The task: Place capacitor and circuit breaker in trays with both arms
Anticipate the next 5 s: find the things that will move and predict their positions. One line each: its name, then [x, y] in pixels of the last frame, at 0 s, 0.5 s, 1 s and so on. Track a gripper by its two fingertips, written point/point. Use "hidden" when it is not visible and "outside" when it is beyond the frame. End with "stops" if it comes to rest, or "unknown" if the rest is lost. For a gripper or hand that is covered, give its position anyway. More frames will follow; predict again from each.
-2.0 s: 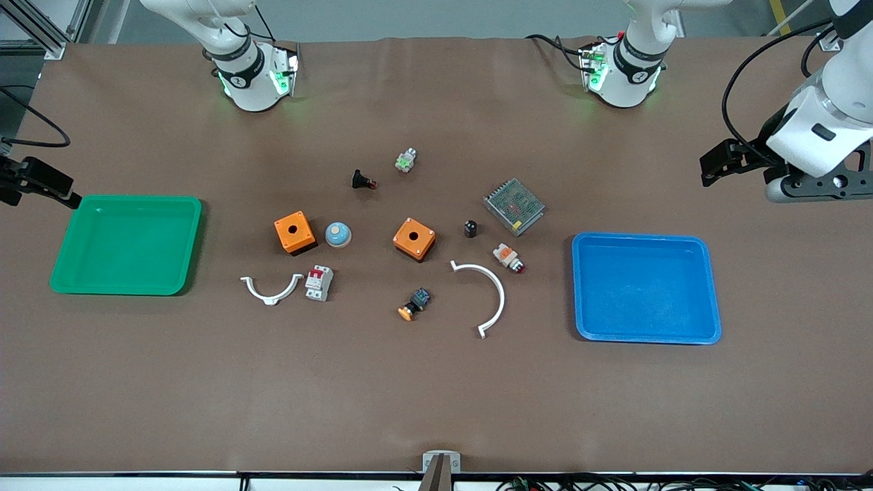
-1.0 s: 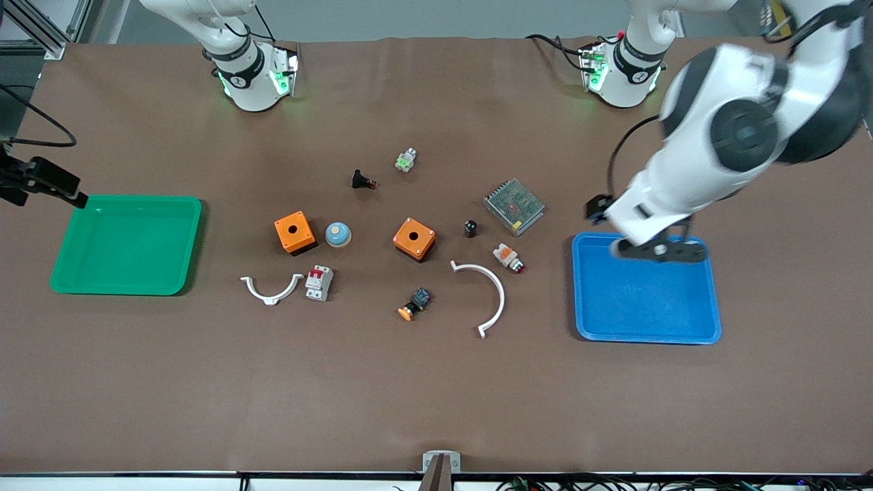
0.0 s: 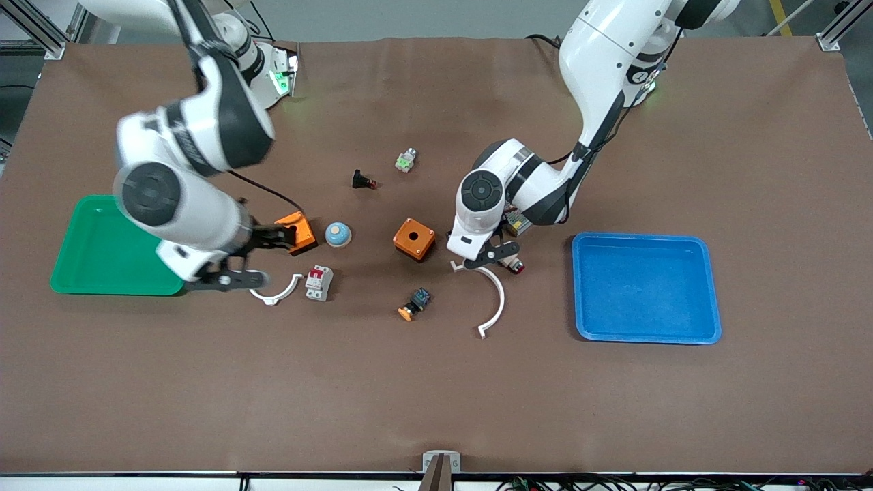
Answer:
white circuit breaker with red switch: [318, 282] [318, 282] [318, 282] [311, 280] [273, 265] [234, 251] [179, 237] [111, 236] [117, 241] stops
small black cylindrical capacitor: hidden hidden hidden hidden hidden hidden [675, 279] [668, 278] [656, 281] stops
robot's left gripper: [460, 242]/[488, 232] [462, 237]/[485, 229] [462, 234]/[480, 228] [469, 243]/[481, 239] [557, 275]/[571, 270] [621, 281]/[635, 277] [673, 284]/[688, 281] [665, 284]/[678, 281] [653, 285]/[665, 282] [646, 287]/[658, 285] [642, 293]/[669, 287]
robot's right gripper: [243, 248]/[289, 246] [290, 272]/[328, 273] [286, 280]/[322, 282] [293, 282]/[328, 285] [306, 283]/[322, 284] [292, 271]/[308, 272] [155, 238]/[172, 239] [94, 238]/[110, 238] [100, 242]/[115, 242] [105, 244]/[120, 244] [99, 245]/[123, 245]

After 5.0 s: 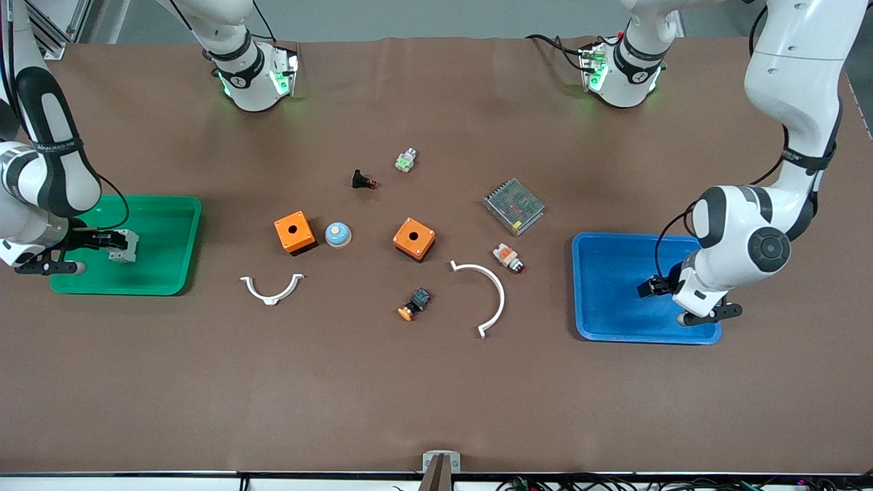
robot's left gripper: [642, 294]/[671, 288] [655, 301]/[690, 293] [671, 292]/[711, 285] [719, 251]/[769, 244] [728, 207]/[785, 202] [714, 177]/[772, 173] [732, 168]/[788, 161] [709, 152]/[766, 148] [716, 160]/[774, 157] stops
robot's right gripper: [97, 245]/[123, 245] [69, 231]/[111, 232] [107, 212]/[152, 216] [76, 202]/[126, 207] [22, 188]/[80, 195] [16, 189]/[74, 196] stops

